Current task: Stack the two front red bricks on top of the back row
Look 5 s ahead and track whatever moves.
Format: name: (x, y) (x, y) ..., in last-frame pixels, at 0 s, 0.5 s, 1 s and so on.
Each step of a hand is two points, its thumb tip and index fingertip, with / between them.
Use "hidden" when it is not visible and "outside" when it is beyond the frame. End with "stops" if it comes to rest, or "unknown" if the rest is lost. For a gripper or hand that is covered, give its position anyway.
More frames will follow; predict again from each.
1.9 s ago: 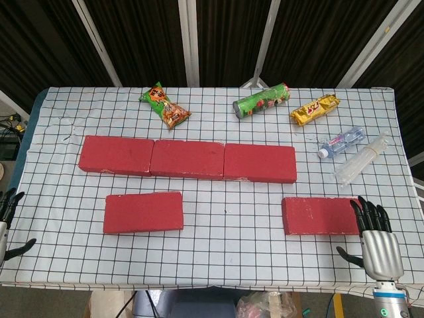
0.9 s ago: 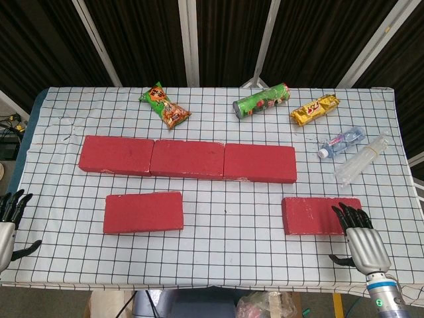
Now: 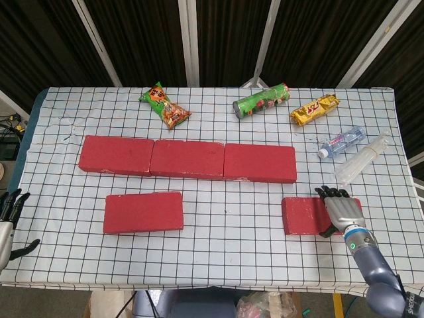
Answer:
red brick: (323, 216) (323, 216) (323, 215) (324, 215) (318, 195) (273, 168) (243, 160) (226, 154) stops
left robot hand: (38, 240)/(29, 193) (40, 240)/(31, 193) (40, 240)/(31, 193) (41, 241)/(32, 194) (38, 239)/(28, 193) (34, 234)/(22, 188) (35, 233)/(24, 187) (35, 231)/(24, 186) (33, 230)/(20, 185) (31, 230)/(19, 185) (30, 229)/(15, 184)
right robot hand: (321, 234)/(315, 189) (323, 235)/(317, 191) (323, 235)/(319, 192) (324, 234)/(320, 193) (319, 216)/(314, 174) (273, 188)/(269, 146) (242, 178)/(239, 137) (224, 171)/(222, 132) stops

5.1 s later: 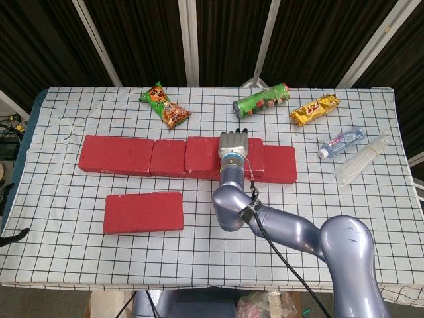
left robot hand: (29, 229)/(14, 184) (28, 229)/(12, 184) (27, 229)/(12, 184) (29, 230)/(15, 185) (39, 235)/(30, 187) (55, 233)/(52, 184) (82, 225)/(89, 177) (115, 229)/(127, 184) (126, 232)/(139, 189) (133, 234)/(146, 190) (133, 233)/(145, 191)
right robot hand: (223, 174)/(222, 133) (222, 174)/(222, 133) (221, 174)/(221, 132) (231, 173)/(232, 129) (281, 180)/(286, 132) (324, 218)/(335, 169) (334, 245)/(349, 197) (333, 246)/(347, 197) (334, 245)/(348, 197) stops

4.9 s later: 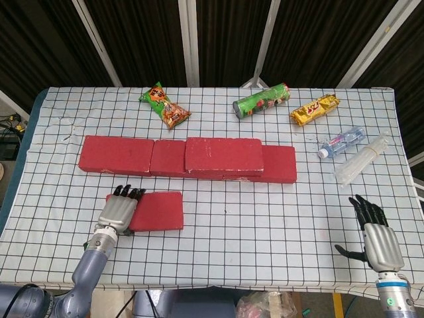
red brick: (144, 212) (142, 210) (138, 201) (129, 167) (127, 152) (130, 147) (136, 149) (141, 150) (146, 152) (148, 152) (150, 152)
left robot hand: (133, 233)/(145, 191) (132, 231)/(143, 190) (127, 221)/(141, 180) (113, 186)/(130, 145) (111, 169)/(128, 131) (116, 162)/(132, 126) (122, 163)/(139, 129) (128, 164)/(144, 130) (133, 165)/(148, 132) (135, 166)/(151, 132) (138, 166)/(153, 132)
right robot hand: (335, 246)/(350, 198) (336, 247)/(350, 199) (337, 247)/(350, 199) (339, 244)/(354, 198) (343, 238)/(359, 193) (345, 234)/(363, 190) (347, 234)/(366, 190) (350, 234)/(369, 190) (351, 234)/(371, 190) stops

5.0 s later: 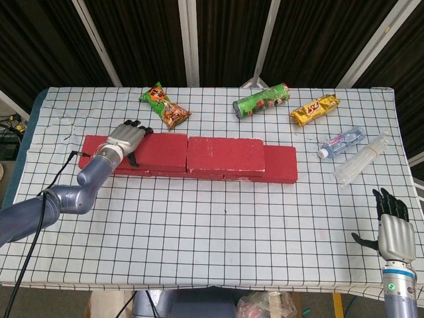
left robot hand: (138, 166)/(153, 132) (138, 166)/(153, 133) (138, 166)/(153, 132) (139, 166)/(155, 131) (140, 166)/(155, 130) (140, 166)/(156, 129) (140, 169)/(156, 132) (140, 168)/(156, 129) (124, 182)/(141, 137) (91, 206)/(100, 158) (56, 231)/(54, 180)
right robot hand: (352, 234)/(374, 190) (353, 234)/(374, 190) (352, 234)/(374, 190) (353, 233)/(375, 190) (354, 233)/(376, 190) (354, 233)/(376, 190) (354, 233)/(377, 189) (355, 233)/(379, 189) (349, 234)/(369, 190) (343, 236)/(360, 191) (341, 238)/(356, 191)

